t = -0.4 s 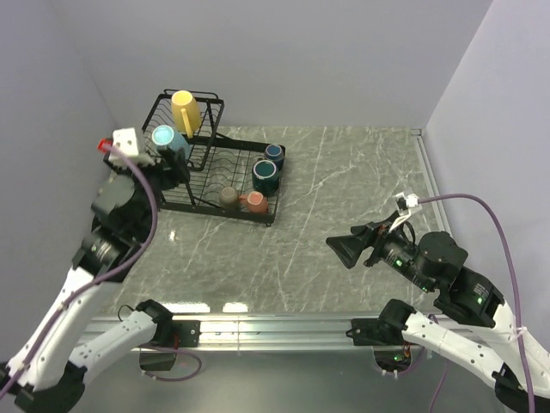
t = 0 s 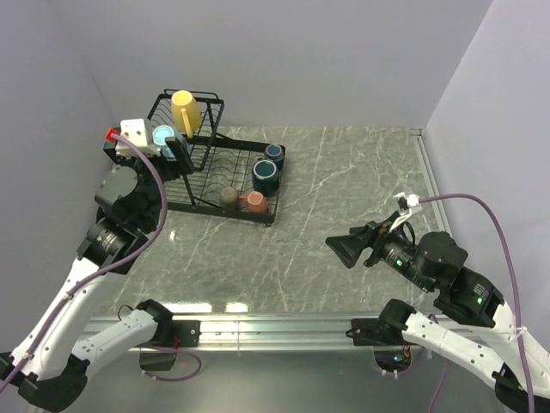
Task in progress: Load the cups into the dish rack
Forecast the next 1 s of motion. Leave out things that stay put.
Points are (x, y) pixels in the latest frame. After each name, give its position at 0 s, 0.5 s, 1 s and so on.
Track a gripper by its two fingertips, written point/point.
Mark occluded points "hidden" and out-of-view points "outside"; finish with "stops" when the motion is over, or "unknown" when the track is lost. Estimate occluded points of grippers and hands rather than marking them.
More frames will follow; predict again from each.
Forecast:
robot's left gripper: (145, 141)/(182, 138) (146, 157)/(184, 154) (159, 178)/(194, 175)

